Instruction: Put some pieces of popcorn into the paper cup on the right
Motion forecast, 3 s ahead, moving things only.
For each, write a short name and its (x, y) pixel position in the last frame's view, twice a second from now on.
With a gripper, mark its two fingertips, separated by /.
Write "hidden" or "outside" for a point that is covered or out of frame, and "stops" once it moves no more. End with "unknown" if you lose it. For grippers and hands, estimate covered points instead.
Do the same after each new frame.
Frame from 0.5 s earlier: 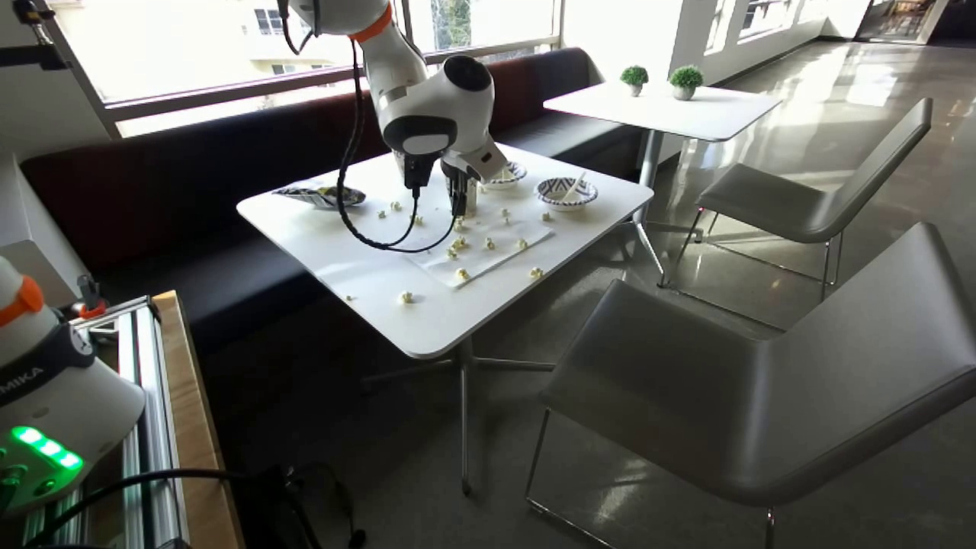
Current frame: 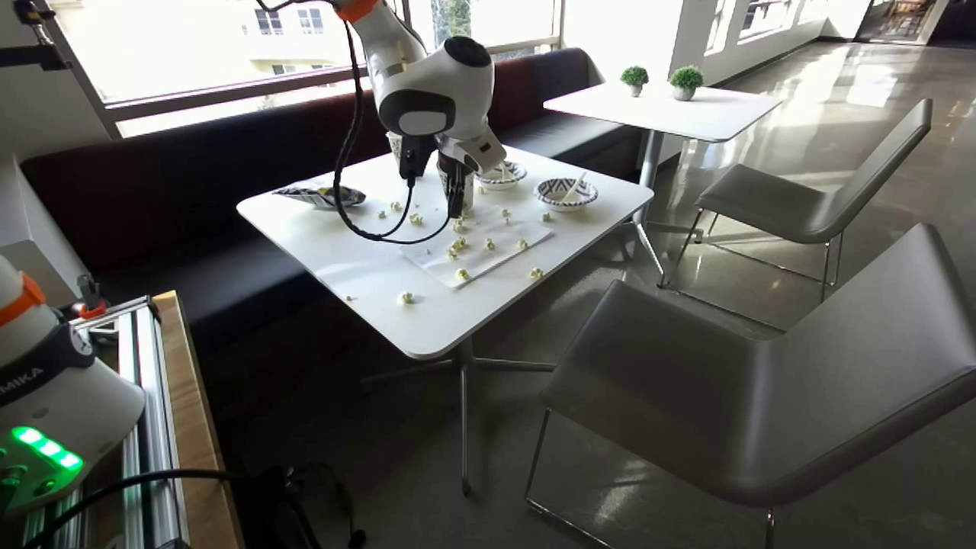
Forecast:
gripper: (454, 217)/(454, 186) (449, 210)/(448, 180) (448, 205)/(445, 176) (449, 199)/(446, 170) (437, 194)/(428, 166) (365, 170)/(345, 151) (344, 126)/(321, 122)

